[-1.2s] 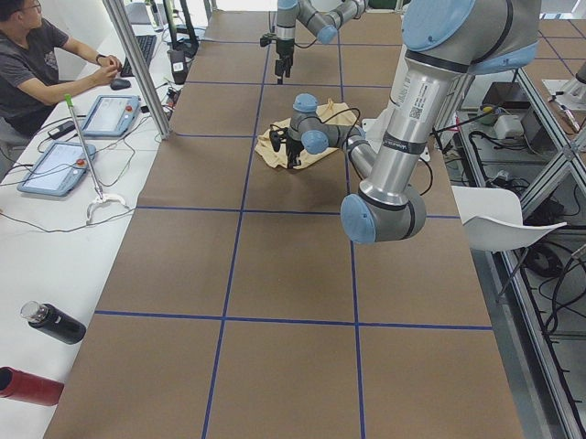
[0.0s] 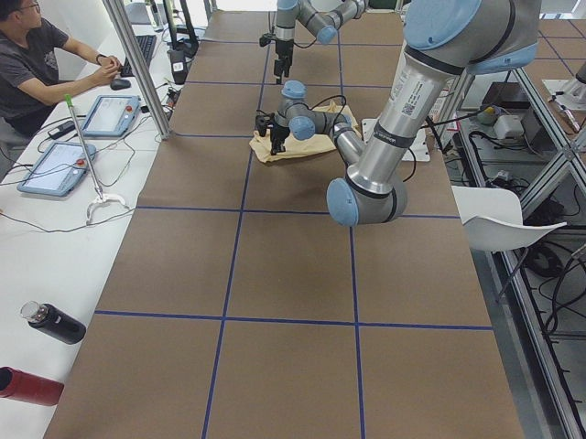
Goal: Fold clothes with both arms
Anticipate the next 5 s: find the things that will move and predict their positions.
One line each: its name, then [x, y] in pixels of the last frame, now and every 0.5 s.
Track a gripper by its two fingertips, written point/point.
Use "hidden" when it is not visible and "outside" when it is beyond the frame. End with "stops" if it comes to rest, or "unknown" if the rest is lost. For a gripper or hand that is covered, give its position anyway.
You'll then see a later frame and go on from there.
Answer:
pale yellow shirt: [300, 134] [296, 135] [293, 135] [289, 135] stops
robot's left gripper: [272, 154]/[272, 154] [258, 152]/[258, 152] [247, 147]/[247, 146] [238, 144]/[238, 143] [233, 146]/[233, 146] [229, 159]/[228, 143] [232, 156]/[233, 137] [236, 156]/[238, 137] [237, 158]/[238, 139] stops
robot's right gripper: [279, 84]/[286, 78] [279, 84]/[286, 77] [279, 83]/[286, 77] [280, 83]/[287, 76] [279, 83]/[286, 77] [279, 83]/[286, 77] [281, 87]/[286, 79] [289, 100]/[289, 89] [301, 113]/[294, 99] [310, 119]/[302, 106] [315, 124]/[307, 111]

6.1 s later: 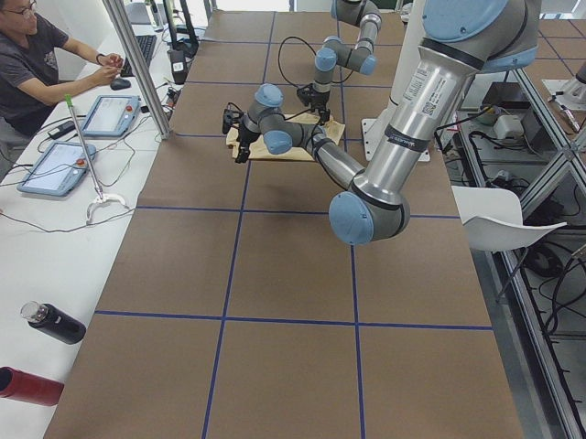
robot's right gripper: [322, 125]/[313, 113] [324, 125]/[315, 113] [320, 123]/[312, 111] [316, 120]/[308, 107] [314, 117]/[307, 104] [310, 115]/[303, 103] [299, 122]/[292, 109] [294, 124]/[287, 111] [293, 123]/[287, 110] [290, 116]/[285, 103] [292, 111]/[287, 97]

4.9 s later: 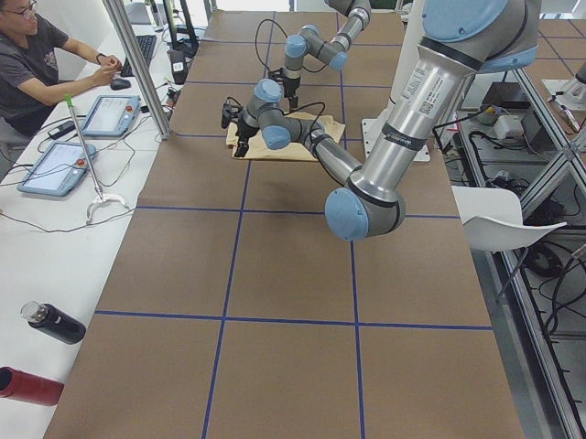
robot's right gripper: [292, 111]/[287, 98] [288, 112]/[283, 99] [272, 119]/[268, 106] [267, 122]/[263, 109] [265, 124]/[261, 110] [266, 125]/[262, 111] [266, 124]/[262, 110] [264, 122]/[261, 108] [263, 120]/[260, 107] [262, 119]/[259, 105] [261, 114]/[258, 101]

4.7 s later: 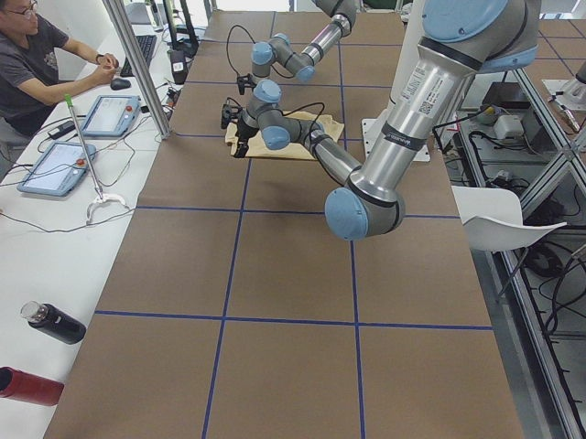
robot's left gripper: [236, 157]/[237, 138] [236, 157]/[237, 138] [236, 156]/[237, 136] [235, 150]/[237, 130] [239, 142]/[242, 122] [258, 142]/[259, 120] [282, 150]/[280, 128] [307, 153]/[302, 132] [321, 154]/[316, 135] [322, 157]/[316, 138] [322, 159]/[317, 140]
robot's right gripper: [262, 117]/[258, 104] [260, 112]/[257, 99] [257, 105]/[254, 92] [254, 105]/[250, 93] [257, 106]/[254, 96] [270, 99]/[270, 90] [283, 92]/[285, 85] [290, 93]/[293, 86] stops

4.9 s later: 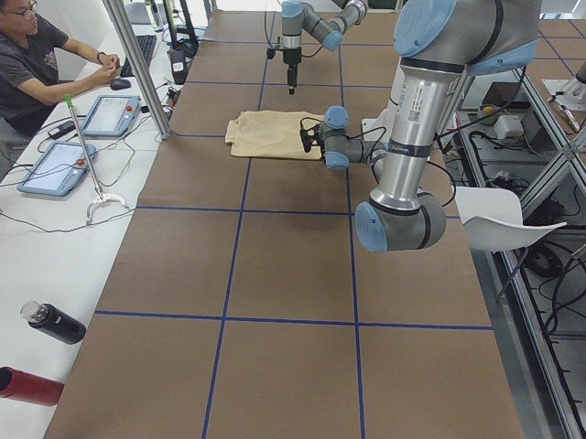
robot's left gripper: [322, 159]/[317, 140] [323, 160]/[317, 142] [323, 160]/[318, 143] [326, 160]/[321, 144] stops
robot's right gripper: [292, 94]/[294, 88] [292, 94]/[294, 87] [291, 93]/[293, 87] [291, 93]/[293, 86] [290, 92]/[292, 86] [290, 92]/[292, 86] [291, 94]/[294, 87] [302, 108]/[309, 101] [314, 121]/[325, 114] [318, 123]/[330, 116] [322, 124]/[334, 117]

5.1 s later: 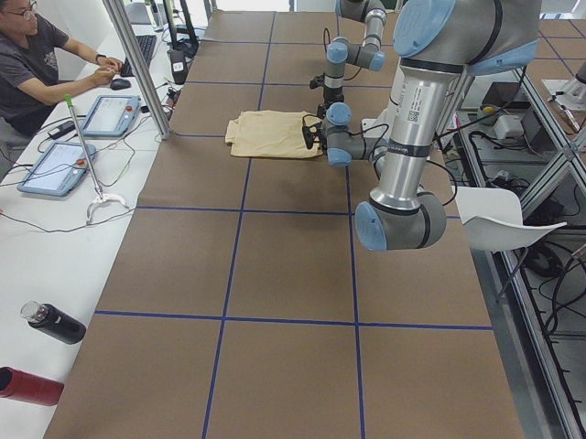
pale yellow shirt: [284, 134] [284, 134] [284, 134] [284, 134] [284, 134] [284, 134] [287, 134] [290, 134] [296, 135] [300, 137] [294, 138]
robot's left gripper: [321, 148]/[321, 147] [321, 147]/[321, 147] [321, 147]/[321, 147] [321, 147]/[321, 147] [321, 147]/[321, 146] [321, 147]/[321, 146] [322, 145]/[322, 145] [334, 140]/[334, 140] [354, 137]/[354, 136] [346, 136]/[346, 135] [324, 131]/[324, 130]
robot's right gripper: [323, 125]/[336, 118] [329, 128]/[341, 120] [326, 127]/[339, 119] [326, 127]/[338, 120] [327, 128]/[336, 122] [330, 125]/[331, 125] [330, 123]/[330, 123] [334, 119]/[334, 119] [346, 117]/[346, 117] [331, 110]/[332, 110] [312, 103]/[312, 103]

